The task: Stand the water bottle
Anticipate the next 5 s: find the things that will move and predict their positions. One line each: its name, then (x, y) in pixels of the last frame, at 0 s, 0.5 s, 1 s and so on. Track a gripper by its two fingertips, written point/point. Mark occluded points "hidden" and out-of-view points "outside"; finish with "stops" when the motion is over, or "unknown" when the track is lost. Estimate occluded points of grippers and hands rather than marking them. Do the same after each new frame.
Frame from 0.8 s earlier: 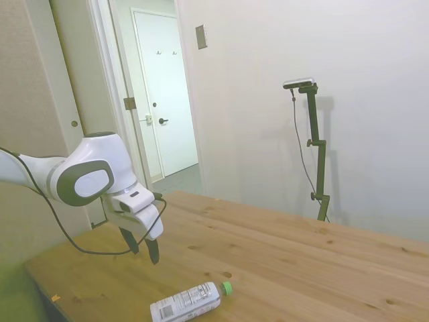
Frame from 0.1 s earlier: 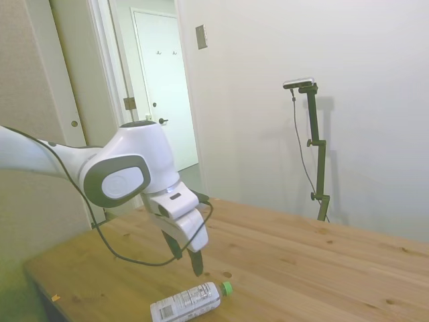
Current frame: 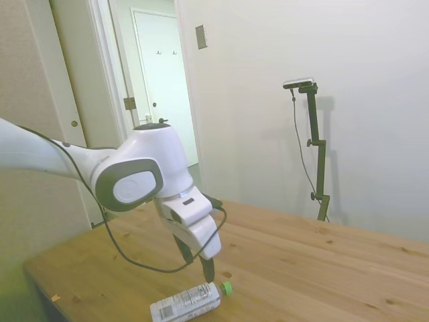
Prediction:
white water bottle with green cap: (189, 302) (189, 302) (189, 302) (188, 300) (187, 298) (186, 296) (193, 272) (204, 251) (226, 242) (249, 234) (262, 230)
gripper: (208, 278)/(189, 262) (238, 296)/(219, 278) (240, 303)/(221, 285) (237, 303)/(219, 286) (229, 298)/(220, 287) (224, 286)/(220, 280) (220, 244)/(218, 238) (243, 229)/(242, 224) (277, 207)/(277, 202) (279, 208)/(279, 203) (271, 205)/(272, 201)

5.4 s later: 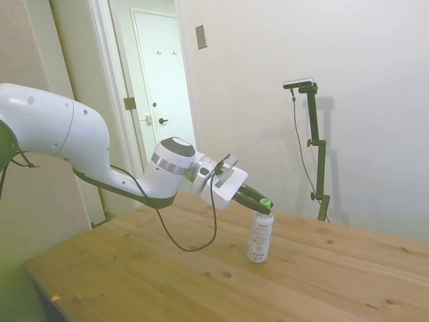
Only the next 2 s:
gripper: (269, 210)/(270, 206) (270, 214)/(271, 210) (270, 214)/(271, 210) (268, 219)/(274, 206) (247, 201)/(250, 189)

